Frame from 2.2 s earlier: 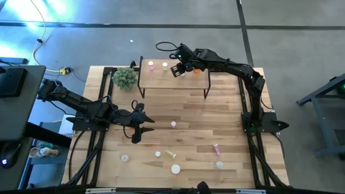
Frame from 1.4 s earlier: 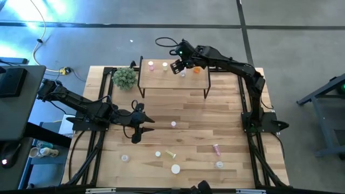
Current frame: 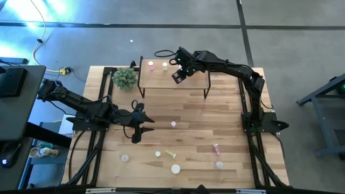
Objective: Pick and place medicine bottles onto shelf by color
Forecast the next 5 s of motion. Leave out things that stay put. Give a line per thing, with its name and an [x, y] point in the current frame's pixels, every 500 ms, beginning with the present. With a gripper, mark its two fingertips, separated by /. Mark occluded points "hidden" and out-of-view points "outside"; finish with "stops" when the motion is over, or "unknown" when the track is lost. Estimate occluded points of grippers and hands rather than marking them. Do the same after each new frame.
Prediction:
robot's left gripper: [155, 123]/[154, 129] [155, 123]/[154, 129] [155, 123]/[154, 129] [154, 123]/[154, 129] [154, 123]/[154, 130] [155, 123]/[155, 129] [157, 124]/[158, 131] [164, 120]/[165, 126] [170, 116]/[170, 123] [170, 119]/[170, 127] [171, 120]/[172, 128]
robot's right gripper: [180, 76]/[184, 73] [180, 78]/[184, 75] [182, 84]/[185, 80] [190, 95]/[192, 90] [199, 103]/[202, 97] [200, 109]/[202, 104] [197, 119]/[199, 114] stops

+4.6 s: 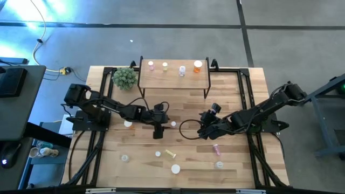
pink bottle with white cap: [174, 124] [174, 124] [174, 124] [174, 124] [174, 124] [174, 125] [173, 126] [171, 120] [164, 98] [153, 74] [149, 70]
robot's left gripper: [170, 120]/[170, 127] [172, 120]/[172, 128] [173, 120]/[173, 127] [174, 121]/[174, 128] [175, 121]/[175, 128] [174, 122]/[174, 127] [174, 123]/[174, 127] [175, 121]/[175, 124] [165, 94]/[167, 98] [152, 69]/[154, 72] [150, 68]/[153, 70]

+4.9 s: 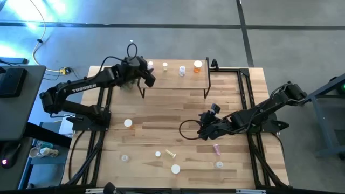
robot's left gripper: [150, 66]/[153, 69] [150, 70]/[153, 73] [149, 71]/[152, 73] [149, 71]/[152, 74] [150, 72]/[153, 74] [148, 71]/[153, 74] [146, 68]/[151, 72] [145, 74]/[149, 79] [145, 90]/[148, 96] [149, 105]/[151, 112] [146, 119]/[147, 126]
robot's right gripper: [196, 121]/[198, 115] [196, 122]/[198, 116] [196, 122]/[198, 116] [196, 122]/[198, 116] [196, 122]/[198, 116] [196, 122]/[198, 116] [196, 122]/[198, 116] [195, 122]/[197, 117] [191, 124]/[193, 118] [180, 127]/[182, 121] [172, 137]/[172, 130]

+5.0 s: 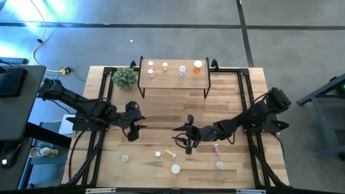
yellow bottle with white cap: [158, 154] [158, 154] [158, 154] [158, 154] [158, 154] [158, 154] [158, 154] [158, 154] [157, 139] [159, 113] [166, 75]
robot's left gripper: [146, 119]/[147, 126] [145, 124]/[145, 131] [145, 123]/[145, 130] [145, 123]/[145, 130] [145, 123]/[145, 130] [145, 123]/[145, 130] [145, 123]/[145, 130] [145, 123]/[145, 130] [142, 118]/[142, 125] [139, 114]/[139, 122] [139, 114]/[139, 122]
robot's right gripper: [172, 137]/[172, 130] [165, 137]/[165, 130] [163, 147]/[161, 138] [157, 157]/[155, 148] [157, 159]/[154, 150] [158, 159]/[155, 150] [158, 159]/[155, 151] [157, 157]/[156, 153] [156, 149]/[155, 145] [154, 111]/[154, 106] [166, 55]/[169, 52]

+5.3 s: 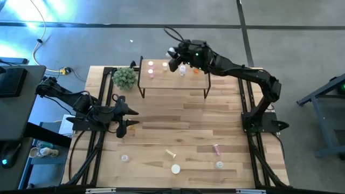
yellow bottle with white cap: [170, 53] [165, 68] [164, 73] stops
robot's left gripper: [139, 114]/[139, 122] [138, 114]/[139, 122] [138, 114]/[139, 121] [138, 114]/[139, 121] [138, 114]/[139, 121] [138, 116]/[138, 124] [132, 132]/[133, 139] [125, 146]/[126, 153] [119, 159]/[120, 165] [122, 162]/[123, 168] [124, 164]/[125, 170]
robot's right gripper: [168, 52]/[171, 50] [163, 70]/[165, 67] [163, 74]/[164, 71] [163, 74]/[164, 71] [161, 73]/[164, 68] [161, 74]/[164, 68] [169, 93]/[171, 86] [173, 94]/[174, 87] stops

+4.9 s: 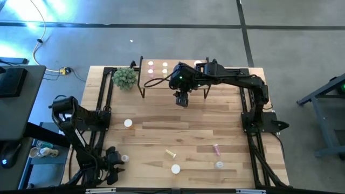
clear bottle with white cap: [125, 158] [125, 158] [125, 158] [125, 158] [126, 158] [128, 159] [131, 159] [135, 160] [138, 160] [141, 159] [142, 159]
robot's left gripper: [124, 164]/[125, 170] [124, 164]/[125, 171] [124, 162]/[125, 170] [122, 159]/[123, 165] [125, 158]/[126, 163] [128, 157]/[129, 163] [130, 157]/[131, 163] [133, 157]/[134, 164] [138, 158]/[138, 164] [140, 157]/[141, 163] [141, 159]/[141, 163]

